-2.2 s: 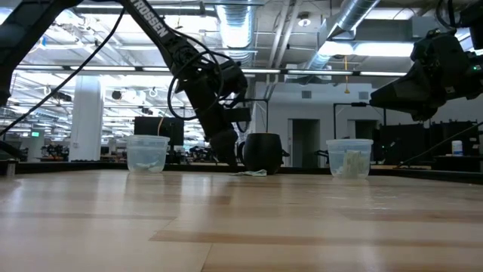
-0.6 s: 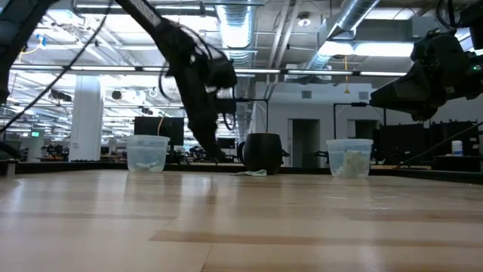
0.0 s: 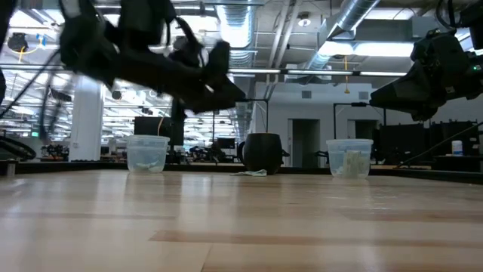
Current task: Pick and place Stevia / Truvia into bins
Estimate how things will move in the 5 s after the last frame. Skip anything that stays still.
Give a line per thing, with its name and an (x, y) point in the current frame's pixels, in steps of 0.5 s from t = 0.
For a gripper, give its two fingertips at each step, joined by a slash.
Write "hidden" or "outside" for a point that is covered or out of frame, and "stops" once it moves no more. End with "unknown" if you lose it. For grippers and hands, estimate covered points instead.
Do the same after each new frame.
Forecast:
robot's left gripper: (238, 103)/(246, 96) (249, 143)/(259, 143) (238, 157)/(247, 157) (235, 169)/(243, 170) (238, 165)/(246, 166) (237, 164)/(244, 165) (234, 167)/(241, 168) (234, 170)/(241, 171) (233, 172)/(235, 172) (233, 175)/(233, 175) (242, 165)/(242, 165)

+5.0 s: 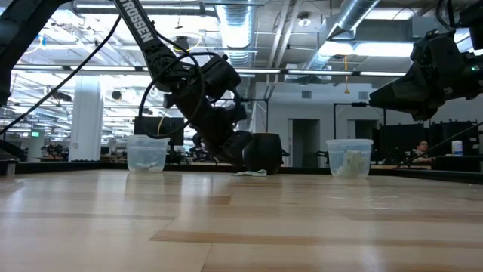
green and white sweetener packet 1: (244, 174) (251, 174) (258, 174) (255, 174) (246, 175) (195, 138) (148, 106) (140, 124) (142, 156) (146, 160) (146, 160)
green and white sweetener packet 2: (256, 174) (261, 174) (266, 174) stops
robot's left gripper: (242, 166)/(242, 166) (236, 171)/(241, 173) (239, 184)/(243, 184) (238, 189)/(238, 189) (229, 186)/(229, 186) (196, 140)/(196, 140) (140, 95)/(140, 95) (128, 116)/(128, 116) (140, 120)/(142, 124) (177, 117)/(178, 120) (233, 129)/(232, 128)

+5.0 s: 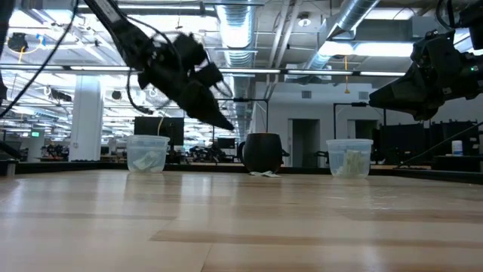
robot's left gripper: (233, 129)/(232, 128) (234, 150)/(233, 150) (244, 135)/(241, 136) (264, 124)/(261, 127) (276, 147)/(273, 150) (276, 151)/(272, 153) (275, 150)/(270, 153) (282, 146)/(277, 149) (281, 148)/(279, 150) (289, 156)/(289, 156) (275, 171)/(275, 171)

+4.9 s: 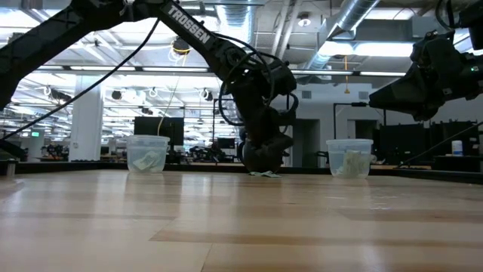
green and white sweetener packet 2: (269, 175) (267, 175) (260, 176) (243, 177) stops
robot's left gripper: (277, 169)/(277, 169) (267, 178)/(267, 178) (257, 186)/(257, 186) (246, 178)/(246, 178) (242, 172)/(242, 172) (241, 158)/(241, 158) (234, 153)/(236, 154) (237, 160)/(240, 163) (228, 166)/(233, 171) (235, 162)/(241, 165) (233, 181)/(239, 185)

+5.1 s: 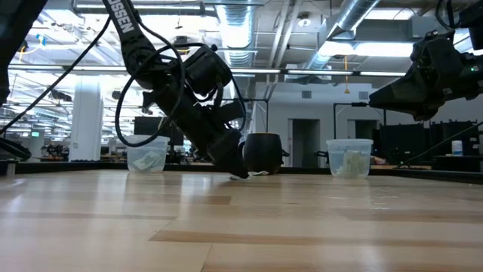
green and white sweetener packet 2: (241, 178) (240, 177) (229, 164) (198, 94) (149, 111) (153, 120) (149, 162) stops
robot's left gripper: (233, 182)/(239, 186) (234, 185)/(234, 185) (231, 163)/(231, 163) (200, 92)/(200, 92) (151, 109)/(151, 109) (154, 118)/(155, 119) (153, 117)/(157, 119) (221, 88)/(224, 87) (252, 128)/(256, 127) (261, 144)/(265, 144) (256, 152)/(261, 152)

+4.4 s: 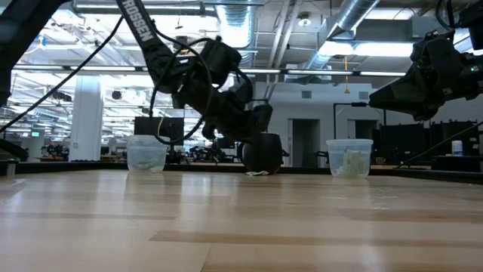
robot's left gripper: (258, 141)/(263, 141) (258, 149)/(263, 149) (257, 157)/(262, 158) (256, 162)/(258, 164) (252, 152)/(249, 156) (255, 151)/(249, 154) (246, 152)/(240, 153) (242, 159)/(236, 160) (224, 147)/(218, 148) (234, 148)/(232, 150) (245, 160)/(244, 161)

